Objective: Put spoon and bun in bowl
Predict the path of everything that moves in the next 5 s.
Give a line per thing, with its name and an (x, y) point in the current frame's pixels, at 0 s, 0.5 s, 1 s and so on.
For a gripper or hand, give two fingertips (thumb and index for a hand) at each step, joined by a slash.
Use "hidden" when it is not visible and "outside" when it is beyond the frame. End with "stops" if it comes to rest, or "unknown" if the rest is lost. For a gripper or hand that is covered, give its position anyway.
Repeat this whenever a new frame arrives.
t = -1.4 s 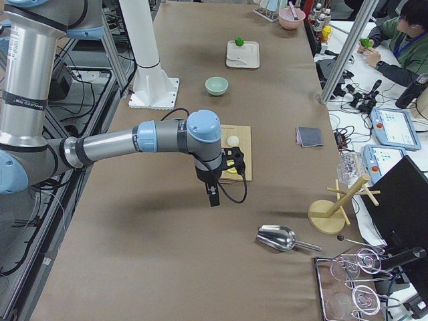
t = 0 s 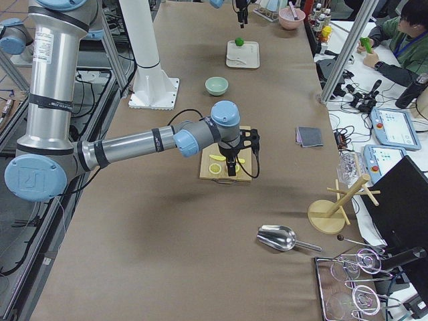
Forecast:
white spoon: (236, 61) (236, 61) (236, 61) (236, 61) (236, 61) (236, 61) (236, 61) (235, 63) (226, 71) (218, 80) (222, 85)
robot's left gripper: (246, 25)/(242, 29) (242, 45)/(240, 50) (239, 54)/(237, 59) (238, 59)/(236, 62) (238, 60)/(237, 62) (238, 61)/(237, 62) (240, 60)/(239, 61) (236, 66)/(236, 67) (223, 78)/(223, 79) (220, 81)/(220, 82) (226, 73)/(225, 76)
robot's right gripper: (231, 154)/(233, 174) (234, 144)/(233, 161) (233, 143)/(232, 159) (233, 143)/(232, 159) (234, 142)/(233, 159) (234, 142)/(233, 158) (234, 141)/(233, 158) (234, 141)/(234, 158) (235, 140)/(234, 157) (235, 140)/(234, 156) (236, 137)/(236, 153)

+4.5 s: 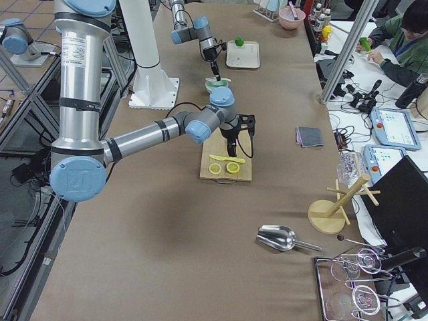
white round bun: hidden hidden hidden (233, 140) (233, 140) (233, 133) (234, 124) (228, 108) (223, 93) (218, 78) (214, 83)
robot's left gripper: (220, 81)/(220, 82) (226, 73)/(224, 76) (245, 44)/(241, 49) (249, 22)/(244, 27) stops
robot's right gripper: (235, 140)/(234, 156) (236, 137)/(236, 153) (238, 132)/(238, 147) (236, 131)/(236, 143) (233, 136)/(233, 145) (230, 139)/(230, 143) (232, 121)/(232, 124) (227, 92)/(226, 94) (220, 80)/(219, 82) (217, 74)/(216, 79) (224, 68)/(221, 79)

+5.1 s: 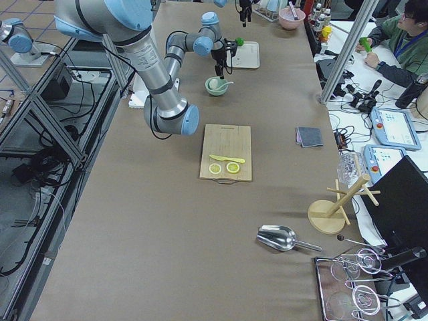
hand on the left: (361, 46)/(356, 50) (361, 46)/(356, 50) (361, 46)/(356, 50) (361, 46)/(356, 50) (362, 43)/(357, 48) (364, 40)/(360, 45) (370, 39)/(366, 44) (376, 39)/(372, 43) (371, 41)/(366, 44) (367, 43)/(362, 46) (366, 46)/(361, 49)
hand on the right: (371, 52)/(366, 56) (371, 52)/(366, 56) (371, 52)/(366, 56) (371, 52)/(366, 56) (371, 52)/(365, 55) (372, 51)/(365, 53) (377, 48)/(370, 48) (382, 46)/(374, 43) (383, 43)/(376, 42) (382, 42)/(376, 43) (379, 44)/(372, 45)
robot's left gripper: (249, 22)/(244, 27) (244, 18)/(239, 24) (239, 6)/(236, 11) outside outside stops
robot's right gripper: (225, 69)/(223, 80) (242, 85)/(241, 97) (254, 114)/(257, 127) (248, 164)/(255, 182) (223, 213)/(226, 237) (213, 221)/(212, 248) (210, 221)/(209, 248) (208, 222)/(207, 249) (207, 221)/(205, 248) stops

